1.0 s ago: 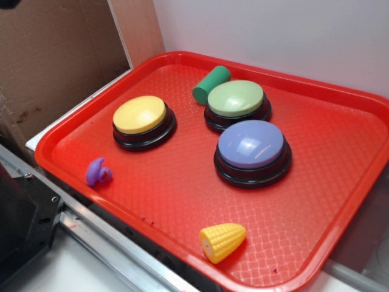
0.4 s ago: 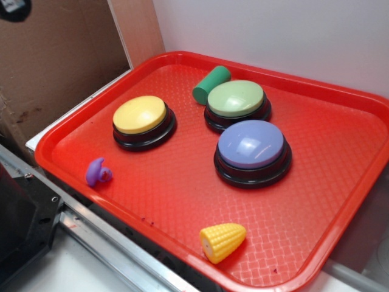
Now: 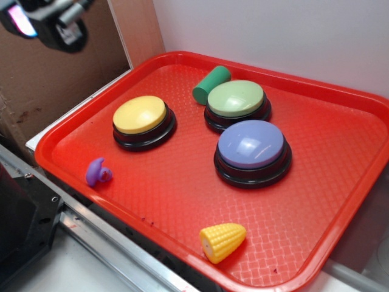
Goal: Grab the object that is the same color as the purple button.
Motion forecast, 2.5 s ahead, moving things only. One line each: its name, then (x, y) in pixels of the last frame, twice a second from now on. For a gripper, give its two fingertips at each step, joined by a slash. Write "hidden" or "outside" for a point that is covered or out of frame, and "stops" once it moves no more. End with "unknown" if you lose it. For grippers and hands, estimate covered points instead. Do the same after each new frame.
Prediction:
yellow toy corn piece: (221, 242) (221, 242) (221, 242) (221, 242) (218, 235) (211, 218)
robot's right gripper: (46, 36)/(82, 43) (136, 102)/(176, 112) (192, 172)/(238, 194) (216, 216)/(262, 251) (221, 227)/(260, 258) (218, 218)/(248, 239)

